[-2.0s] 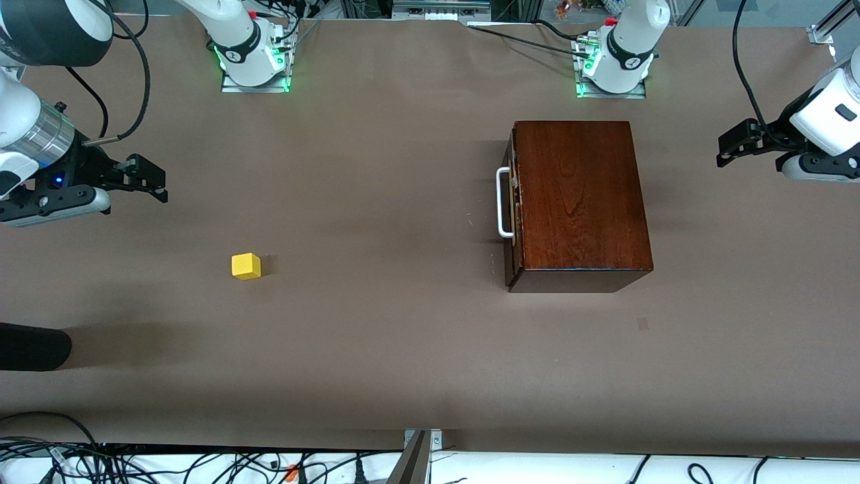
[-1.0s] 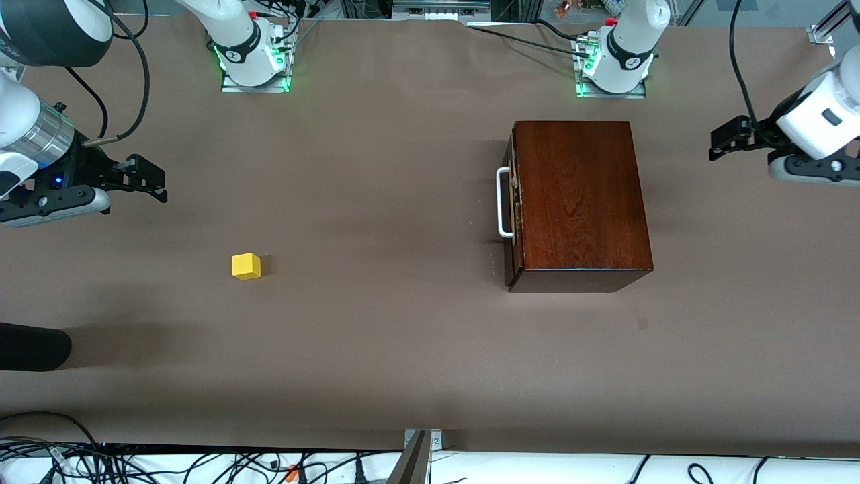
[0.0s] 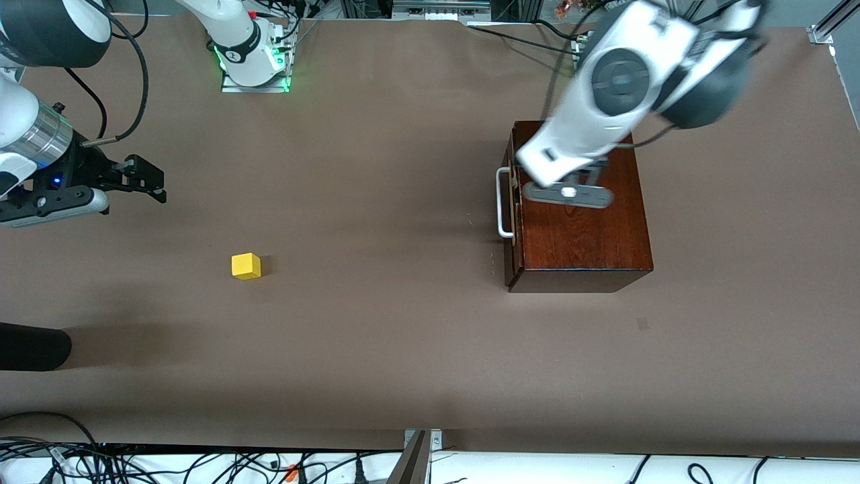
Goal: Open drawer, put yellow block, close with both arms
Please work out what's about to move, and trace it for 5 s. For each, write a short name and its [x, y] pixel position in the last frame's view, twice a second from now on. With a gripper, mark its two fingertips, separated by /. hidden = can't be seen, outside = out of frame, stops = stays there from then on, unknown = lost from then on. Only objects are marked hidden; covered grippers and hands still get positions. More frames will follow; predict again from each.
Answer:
wooden drawer with white handle: [570, 204] [570, 204] [570, 204] [570, 204] [570, 204] [570, 204] [570, 204] [569, 204] [559, 204] [545, 204] [530, 204]
robot's left gripper: [525, 168]/[572, 173] [457, 171]/[497, 174] [467, 192]/[505, 192] [472, 197]/[509, 196] [475, 199]/[511, 197] [470, 194]/[506, 192] [470, 197]/[506, 195] [465, 201]/[501, 198] [451, 200]/[488, 196] [438, 199]/[475, 196] [423, 201]/[460, 197]
robot's right gripper: [109, 209]/[162, 199] [109, 209]/[161, 199] [109, 209]/[161, 199] [109, 209]/[161, 199] [108, 209]/[161, 199] [112, 211]/[163, 200] [122, 216]/[172, 205] [156, 236]/[200, 226] [197, 268]/[236, 260] [220, 270]/[255, 263] [228, 266]/[258, 261]

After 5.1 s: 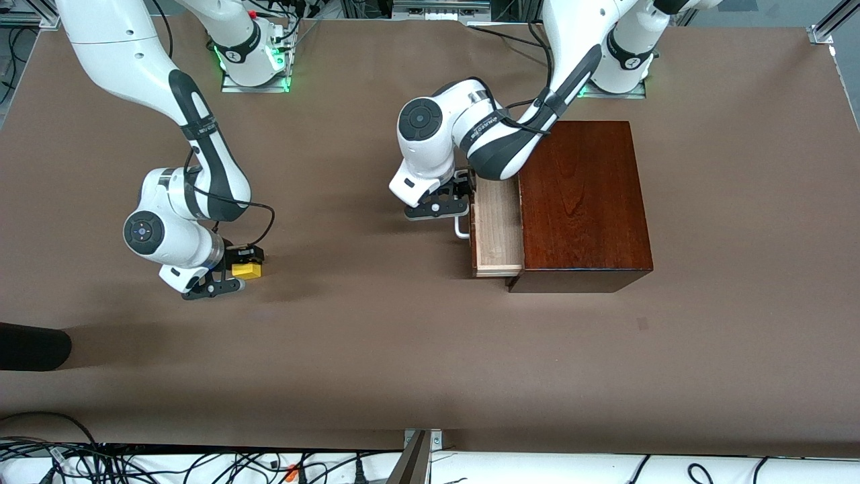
yellow block: [246, 266] [244, 268] [240, 269] [284, 244] [381, 201] [450, 178] [471, 175] [490, 175] [494, 187] [489, 192] [488, 194]
robot's left gripper: [421, 201]/[458, 197] [418, 201]/[456, 197] [439, 196]/[479, 191] [534, 200]/[584, 198] [641, 183]/[696, 189] [705, 184]/[758, 188] [712, 178]/[767, 180] [705, 177]/[759, 179] stops
robot's right gripper: [230, 266]/[257, 260] [233, 268]/[254, 264] [222, 271]/[245, 265] [259, 251]/[282, 240] [375, 208]/[393, 190] [461, 171]/[472, 151] [484, 170]/[489, 151] [487, 183]/[488, 165] [490, 197]/[489, 179] [485, 201]/[484, 184] [484, 204]/[482, 183]

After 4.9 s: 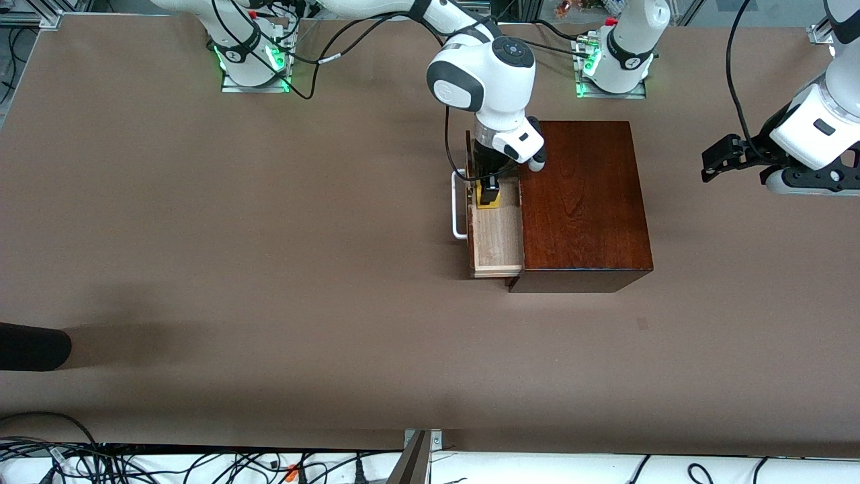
yellow block: [488, 194] [486, 194] [486, 194] [486, 194] [486, 194] [486, 194] [486, 194] [486, 194] [489, 194] [505, 194] [518, 194]
wooden drawer with white handle: [524, 204] [524, 204] [524, 204] [524, 204] [524, 204] [524, 204] [524, 204] [524, 204] [526, 204] [543, 204] [556, 204]
robot's left gripper: [705, 177]/[759, 178] [705, 177]/[759, 178] [705, 177]/[759, 179] [663, 170]/[715, 178] [538, 158]/[578, 185] [447, 162]/[469, 199] [440, 183]/[439, 202] [440, 198]/[440, 198] [448, 202]/[448, 202] [466, 202]/[466, 202] [479, 205]/[479, 205]
robot's right gripper: [485, 203]/[483, 184] [479, 207]/[477, 177] [422, 211]/[438, 171] [202, 258]/[248, 219] [124, 203]/[176, 183] [116, 176]/[169, 168] [99, 177]/[155, 171] [96, 176]/[152, 172] [88, 177]/[144, 173] stops

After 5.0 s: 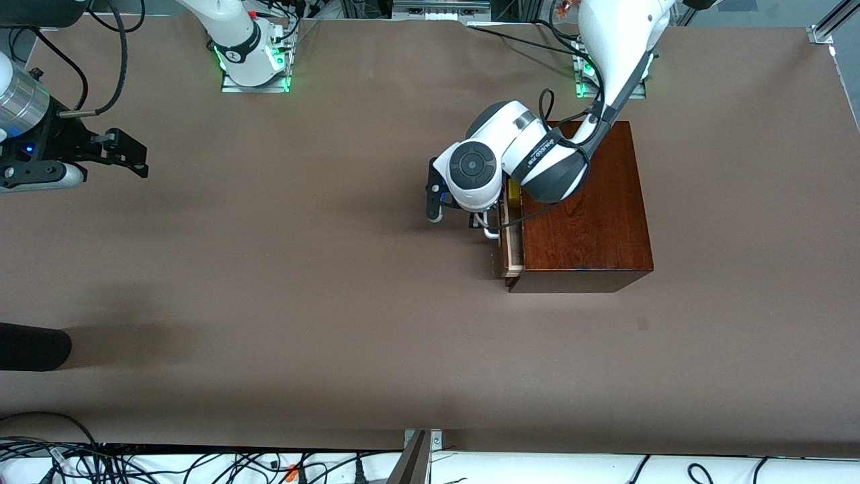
robot's left gripper: [479, 205]/[479, 205] [490, 207]/[490, 207] [493, 208]/[493, 208] [495, 210]/[495, 210] [512, 209]/[513, 211] [566, 188]/[588, 213] [637, 189]/[681, 222] [698, 204]/[751, 221] [714, 167]/[769, 166] [708, 167]/[762, 167] [706, 166]/[760, 166]

